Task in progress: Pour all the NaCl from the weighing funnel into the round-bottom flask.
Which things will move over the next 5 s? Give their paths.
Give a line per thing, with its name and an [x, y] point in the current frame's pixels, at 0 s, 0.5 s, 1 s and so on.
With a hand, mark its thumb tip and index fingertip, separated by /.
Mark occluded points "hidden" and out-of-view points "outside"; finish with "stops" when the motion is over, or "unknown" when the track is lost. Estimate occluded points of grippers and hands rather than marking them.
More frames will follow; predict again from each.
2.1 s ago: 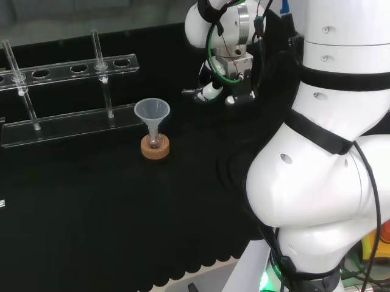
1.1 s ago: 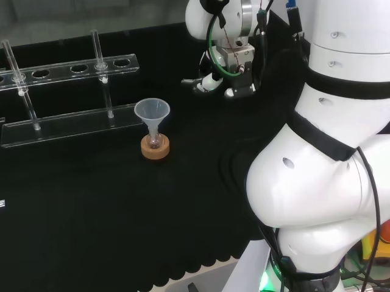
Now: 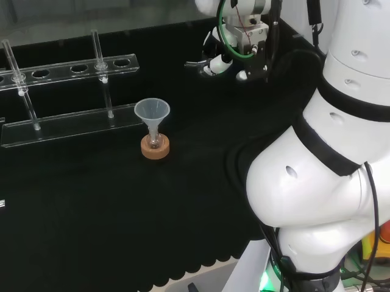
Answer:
glass weighing funnel: [202, 66] [202, 64] [194, 77] [179, 86] [181, 87] [180, 88] [176, 90] [174, 89] stops
five-fingered robot hand: [202, 73]/[205, 59] [204, 72]/[205, 58] [196, 85]/[197, 70] [182, 94]/[182, 79] [184, 95]/[184, 80] [183, 96]/[182, 81] [180, 98]/[177, 82] [178, 98]/[175, 82] [179, 96]/[175, 80] stops

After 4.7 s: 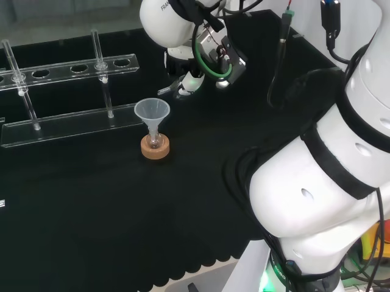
glass weighing funnel: [174, 88] [174, 86] [174, 85] [175, 83] [177, 82] [172, 82] [169, 82] [171, 81] [173, 80] [174, 78] [174, 75]
five-fingered robot hand: [178, 96]/[173, 80] [179, 94]/[172, 78] [179, 93]/[172, 77] [181, 92]/[172, 75] [183, 91]/[174, 74] [178, 92]/[168, 75] [175, 93]/[165, 75] [178, 92]/[167, 74] [181, 91]/[169, 73] [183, 87]/[170, 71] [184, 84]/[170, 68]

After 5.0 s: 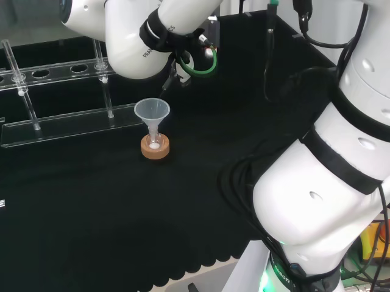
glass weighing funnel: [174, 75] [177, 73] [180, 70] [178, 68] [172, 70] [167, 74] [175, 76] [180, 73] [178, 64] [180, 61] [177, 65]
five-fingered robot hand: [184, 84]/[170, 68] [189, 82]/[174, 66] [192, 80]/[177, 63] [189, 78]/[175, 61] [180, 81]/[168, 63] [175, 86]/[164, 67] [184, 87]/[173, 69] [190, 83]/[177, 66] [189, 75]/[175, 58] [192, 70]/[177, 54] [189, 75]/[174, 58]

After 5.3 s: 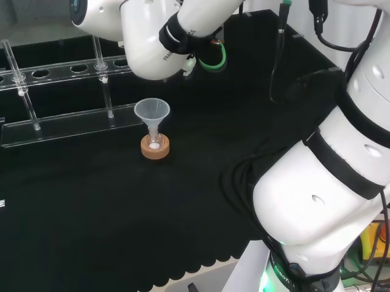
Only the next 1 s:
robot's hand: [174, 64] [180, 57] [175, 64]

